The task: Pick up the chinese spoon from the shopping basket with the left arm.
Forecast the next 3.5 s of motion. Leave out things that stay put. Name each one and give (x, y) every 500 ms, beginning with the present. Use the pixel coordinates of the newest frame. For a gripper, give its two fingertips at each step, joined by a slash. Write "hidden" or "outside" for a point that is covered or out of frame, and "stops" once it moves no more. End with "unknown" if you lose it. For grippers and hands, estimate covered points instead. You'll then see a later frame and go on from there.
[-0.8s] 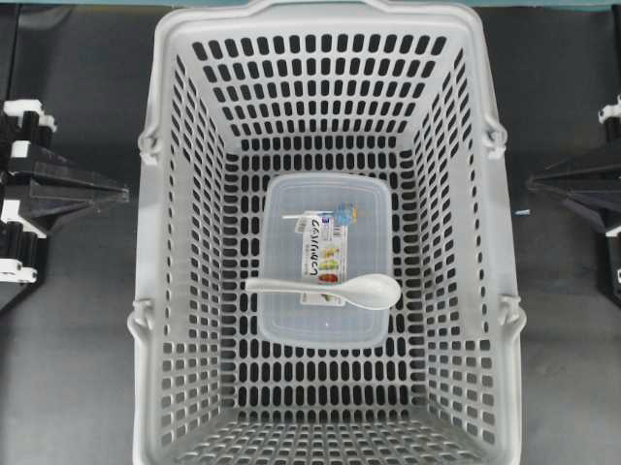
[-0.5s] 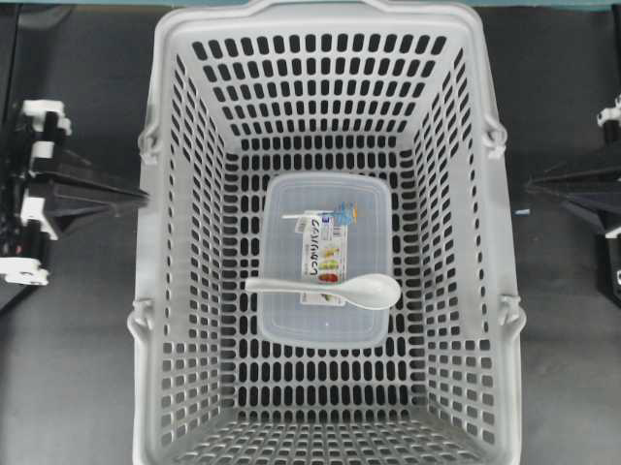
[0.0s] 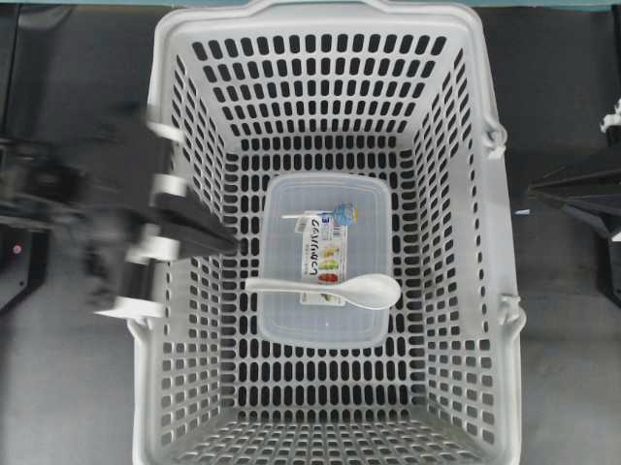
white chinese spoon: (333, 290) (333, 290) (333, 290) (333, 290) (332, 283) (334, 260) stops
robot's left gripper: (237, 240)/(236, 248) (309, 266)/(308, 273) (328, 255)/(319, 317) (326, 266)/(317, 327) (324, 277)/(322, 292) (326, 249)/(324, 268) stops
robot's right gripper: (536, 196)/(535, 183) (546, 218)/(541, 157) (548, 222)/(542, 150) stops

